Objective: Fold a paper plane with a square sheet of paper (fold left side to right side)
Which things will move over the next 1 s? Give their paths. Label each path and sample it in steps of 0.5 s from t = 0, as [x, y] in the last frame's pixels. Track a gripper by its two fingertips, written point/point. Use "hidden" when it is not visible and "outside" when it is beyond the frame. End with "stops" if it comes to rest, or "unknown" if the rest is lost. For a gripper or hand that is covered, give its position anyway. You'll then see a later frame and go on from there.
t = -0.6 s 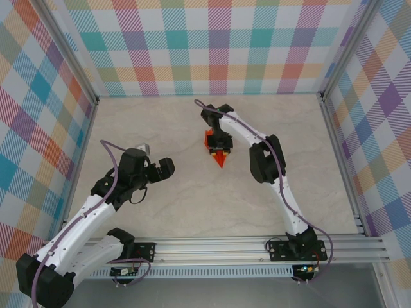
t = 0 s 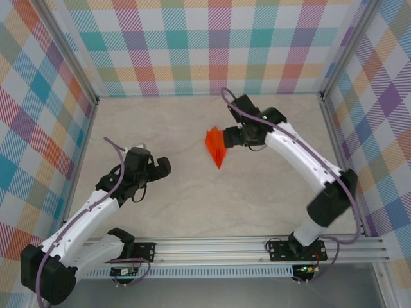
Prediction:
robot's left gripper: [142, 170]/[164, 163] [120, 160]/[143, 154] [123, 157]/[145, 152]
robot's right gripper: [230, 141]/[251, 138] [278, 167]/[301, 170] [271, 149]/[293, 149]

